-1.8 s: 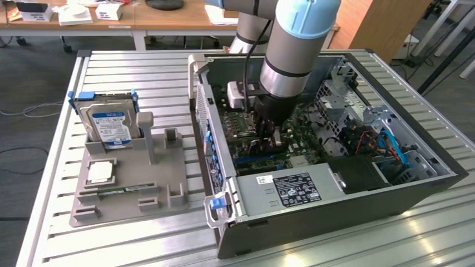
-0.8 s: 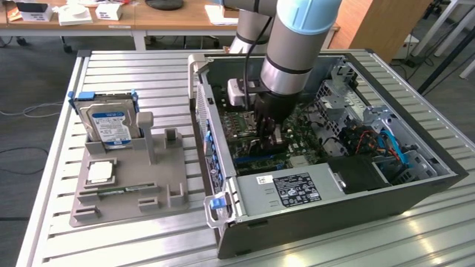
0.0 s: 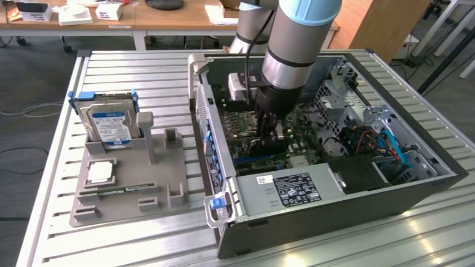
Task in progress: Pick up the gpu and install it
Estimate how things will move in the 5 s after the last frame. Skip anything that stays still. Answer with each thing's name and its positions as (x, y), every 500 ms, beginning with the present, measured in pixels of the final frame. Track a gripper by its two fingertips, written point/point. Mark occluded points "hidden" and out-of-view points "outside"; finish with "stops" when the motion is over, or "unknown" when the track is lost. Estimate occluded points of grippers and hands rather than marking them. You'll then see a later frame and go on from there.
gripper: (259, 139)/(262, 148) (260, 138)/(263, 147) (260, 136)/(263, 145) (261, 134)/(264, 143) (261, 133)/(264, 142) (261, 132)/(264, 141) (262, 130)/(265, 139) stops

